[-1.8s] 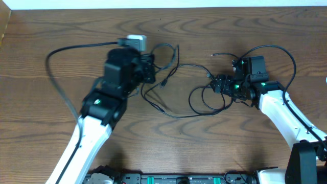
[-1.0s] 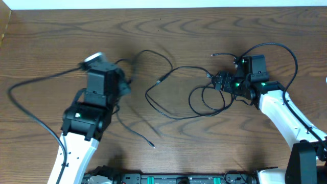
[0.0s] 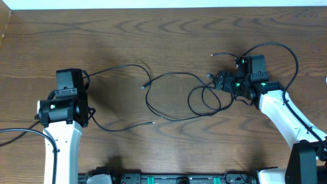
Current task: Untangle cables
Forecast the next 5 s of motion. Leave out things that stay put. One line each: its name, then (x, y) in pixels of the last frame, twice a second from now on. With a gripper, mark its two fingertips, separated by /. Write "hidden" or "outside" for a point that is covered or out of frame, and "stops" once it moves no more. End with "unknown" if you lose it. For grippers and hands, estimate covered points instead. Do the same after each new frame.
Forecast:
long black cable: (143, 97) (162, 101) (173, 103) (176, 101) (174, 106) (172, 114) stops
robot's left gripper: (76, 111)/(76, 109) (129, 86)/(129, 87) (152, 98)/(153, 98) (144, 97)/(145, 97) (131, 96)/(132, 95) (121, 100)/(132, 87) (138, 101)/(154, 94) (156, 115)/(172, 102) (167, 133)/(180, 115) (167, 138)/(179, 118) (164, 141)/(175, 121)
robot's right gripper: (213, 80)/(232, 85) (215, 80)/(233, 85) (215, 80)/(233, 86) (215, 80)/(233, 86) (215, 82)/(234, 87) (216, 82)/(235, 88) (216, 82)/(235, 88) (216, 84)/(237, 91) stops

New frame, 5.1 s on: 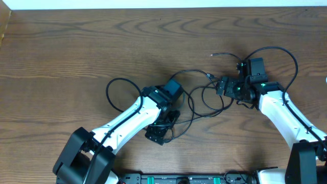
robot's left gripper: (161, 143)/(172, 124) (160, 137)/(174, 121) (166, 133)/(167, 132) (160, 128)/(166, 122) (154, 129)/(171, 115) (157, 135)/(171, 123) (156, 132)/(170, 121) (157, 131)/(169, 122) (156, 133)/(170, 125) (155, 133)/(170, 124) (153, 128)/(167, 119)

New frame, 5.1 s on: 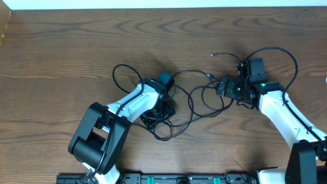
long black cable: (169, 115) (170, 116) (165, 119) (153, 108) (151, 104) (152, 103) (163, 95) (152, 91) (143, 93) (130, 103) (147, 101)
short black cable: (205, 86) (205, 86) (202, 89) (187, 91) (178, 92) (176, 91) (202, 86) (230, 80) (225, 78) (236, 80) (231, 80)
robot's left gripper: (153, 129)/(167, 119) (154, 133)/(167, 124) (143, 129)/(147, 126) (121, 97)/(121, 96) (121, 75)/(122, 75) (126, 76)/(126, 75) (124, 76)/(125, 76) (86, 78)/(87, 77) (74, 90)/(74, 89) (40, 108)/(40, 108) (87, 84)/(88, 83)
robot's right gripper: (216, 87)/(238, 94) (217, 87)/(238, 94) (217, 87)/(238, 94) (217, 87)/(238, 94) (198, 96)/(219, 96) (205, 95)/(213, 94) (233, 98)/(233, 98) (261, 94)/(261, 94) (257, 88)/(257, 88) (275, 94)/(277, 95) (262, 88)/(263, 89)

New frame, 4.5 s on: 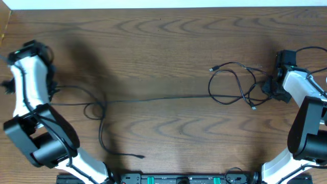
long black cable: (130, 103) (147, 101) (163, 98) (171, 92) (177, 78) (177, 73) (172, 73) stops
short black cable: (236, 80) (231, 80) (226, 79) stops
robot's left gripper: (40, 108)/(40, 108) (87, 84)/(88, 83) (145, 75)/(148, 75) (168, 66)/(172, 66) (165, 25)/(165, 25) (142, 61)/(152, 59) (108, 80)/(121, 76) (135, 81)/(155, 69) (164, 57)/(186, 50) (169, 61)/(190, 60) (160, 65)/(183, 66)
robot's right gripper: (275, 94)/(277, 95) (262, 88)/(263, 89) (254, 86)/(257, 88) (254, 86)/(257, 88) (254, 86)/(257, 88) (254, 86)/(257, 88) (253, 86)/(258, 89) (252, 84)/(259, 88) (250, 83)/(260, 88) (250, 82)/(260, 88) (260, 80)/(274, 87)

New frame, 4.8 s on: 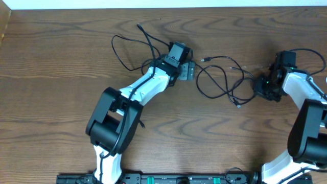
long black cable: (173, 74) (170, 75) (168, 75) (166, 76) (165, 74) (165, 73) (163, 71) (161, 69) (161, 69) (161, 68) (159, 66)
short black cable: (225, 77) (223, 78) (222, 78) (221, 78) (217, 81) (213, 83) (202, 83) (192, 83) (191, 83) (190, 83) (189, 88)
robot's left gripper: (167, 68)/(189, 69) (144, 60)/(170, 57) (111, 78)/(136, 68) stops
robot's right gripper: (256, 91)/(260, 93) (245, 67)/(261, 70) (195, 62)/(209, 57) (193, 68)/(206, 64) (198, 68)/(198, 68) (195, 58)/(195, 58) (185, 56)/(185, 56) (191, 60)/(202, 56) (192, 64)/(203, 64) (197, 62)/(197, 62) (195, 40)/(195, 40)

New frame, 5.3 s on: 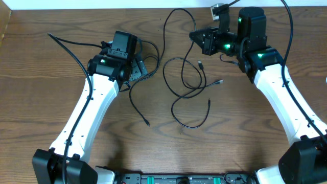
long black cable: (158, 64) (155, 67) (152, 71) (151, 73) (154, 62) (150, 56) (148, 62) (147, 69) (150, 75) stops
short black cable: (188, 93) (187, 95) (187, 96) (186, 97) (184, 95) (181, 84) stops
robot's right gripper: (190, 36)/(190, 36) (178, 33)/(178, 33) (159, 62)/(159, 62) (150, 81)/(151, 81) (154, 33)/(154, 33) (161, 9)/(161, 9) (148, 39)/(148, 39) (143, 60)/(143, 60) (144, 76)/(148, 66) (168, 56)/(180, 46) (170, 79)/(176, 72)

